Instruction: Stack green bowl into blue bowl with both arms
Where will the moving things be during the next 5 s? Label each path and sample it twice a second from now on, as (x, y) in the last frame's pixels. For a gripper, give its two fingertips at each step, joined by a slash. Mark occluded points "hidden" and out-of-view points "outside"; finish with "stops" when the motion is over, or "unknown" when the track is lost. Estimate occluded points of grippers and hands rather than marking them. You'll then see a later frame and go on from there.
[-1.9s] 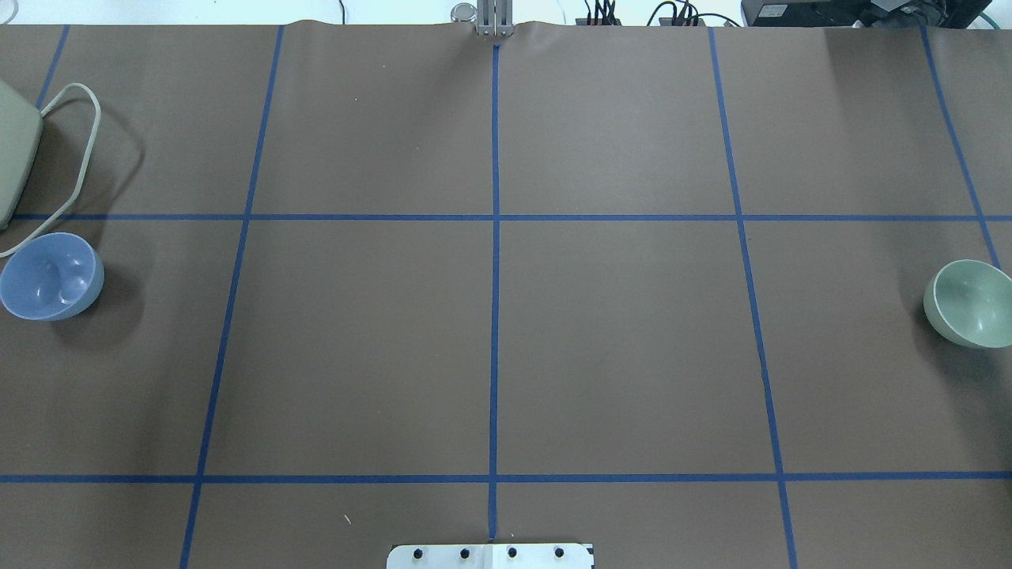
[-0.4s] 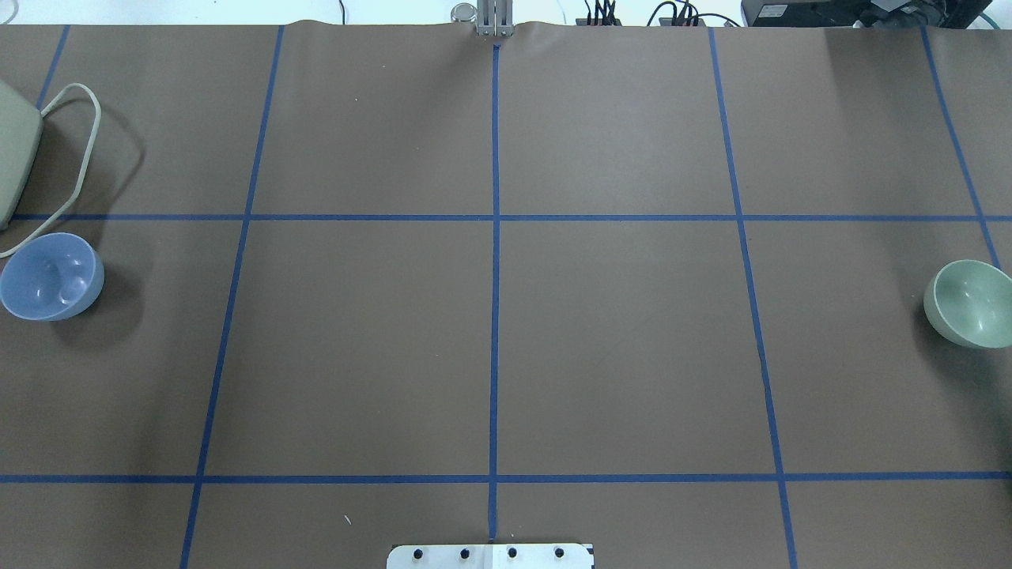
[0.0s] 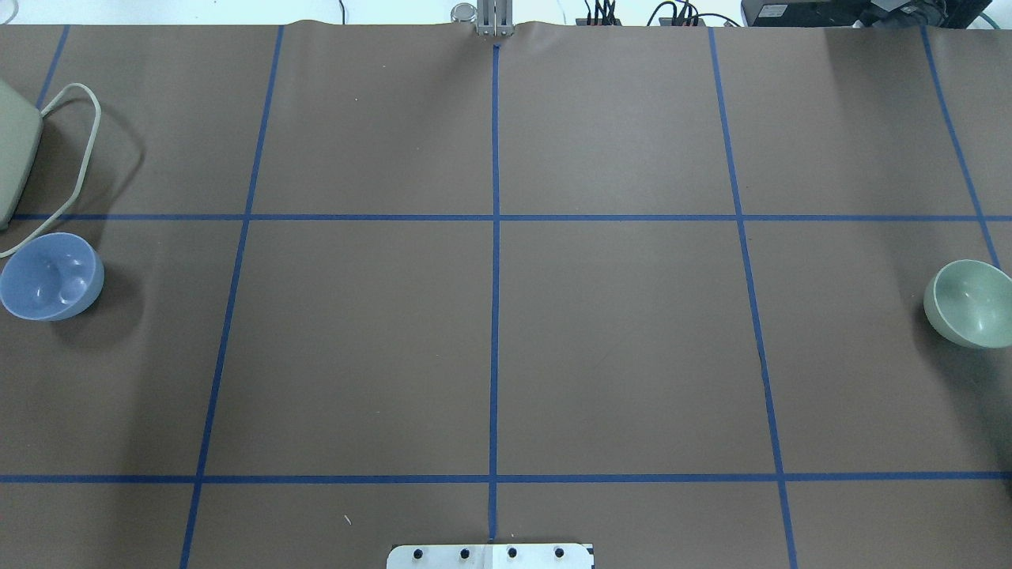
blue bowl: (52, 277) (52, 277) (52, 277) (52, 277) (52, 277) (52, 277) (52, 277) (69, 261) (106, 237) (236, 176) (386, 193)
robot's left gripper: outside outside outside outside outside outside/(22, 251) outside/(39, 264) (24, 275)/(26, 274) (65, 248)/(67, 248) (200, 175)/(203, 174) (357, 201)/(360, 200)

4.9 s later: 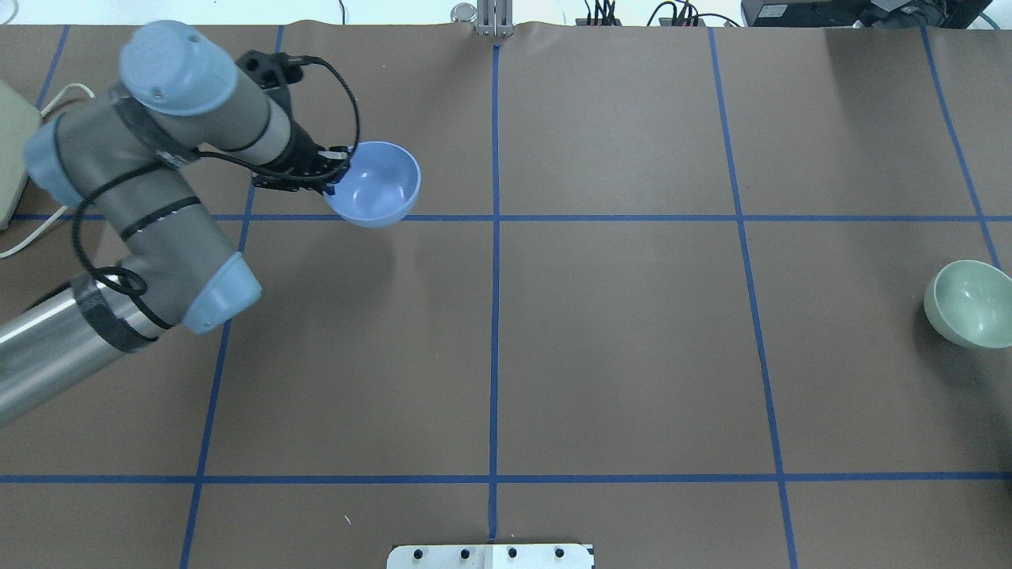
blue bowl: (372, 183) (449, 236) (499, 277) (500, 289) stops
green bowl: (971, 303) (971, 303) (971, 303) (971, 303) (971, 303) (971, 303) (971, 303) (971, 303) (974, 307) (971, 306) (929, 259)
robot's left gripper: (331, 191)/(334, 190) (436, 251)/(439, 251) (456, 280)/(458, 280) (446, 283)/(470, 281) (363, 234)/(427, 230) (151, 170)/(215, 185) (27, 163)/(91, 188) stops
robot's right gripper: outside outside outside outside outside outside outside (1010, 293)/outside (1007, 308)/outside outside (968, 258)/(971, 258)

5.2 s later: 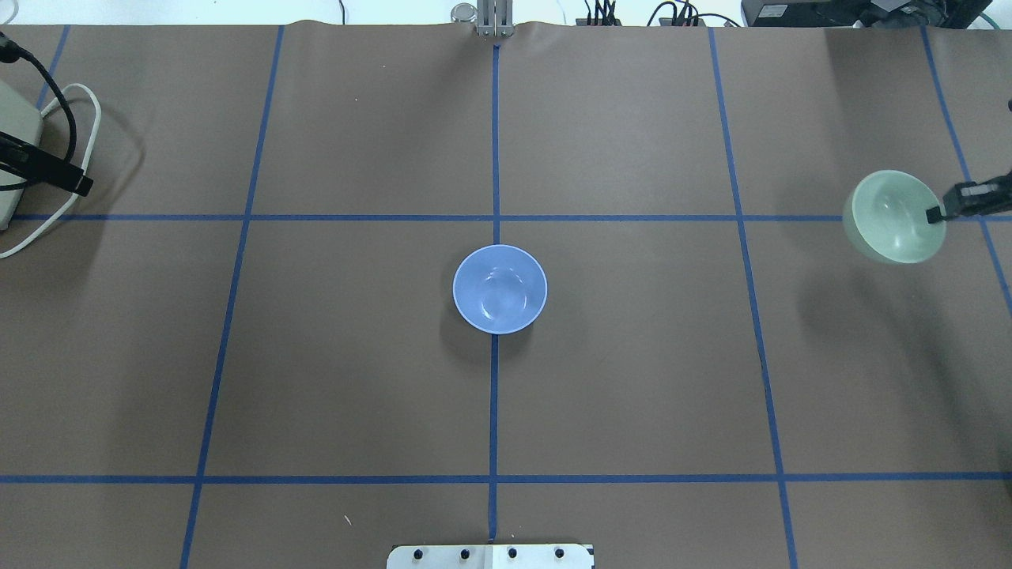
green bowl: (895, 217) (721, 151) (546, 175) (512, 224) (485, 266) (494, 277) (500, 284) stops
robot's left gripper: (21, 161)/(86, 187) (20, 167)/(85, 191) (22, 170)/(87, 192) (21, 172)/(87, 194) (22, 172)/(89, 191) (23, 172)/(89, 191) (21, 174)/(87, 193) (4, 182)/(71, 200) outside outside outside
robot's right gripper: (930, 218)/(933, 218) (755, 153)/(758, 154) (585, 189)/(589, 190) (525, 252)/(528, 253) (533, 274)/(536, 275) (542, 282)/(547, 283) (514, 263)/(561, 272) (594, 159)/(660, 169) (796, 128)/(860, 123) outside outside

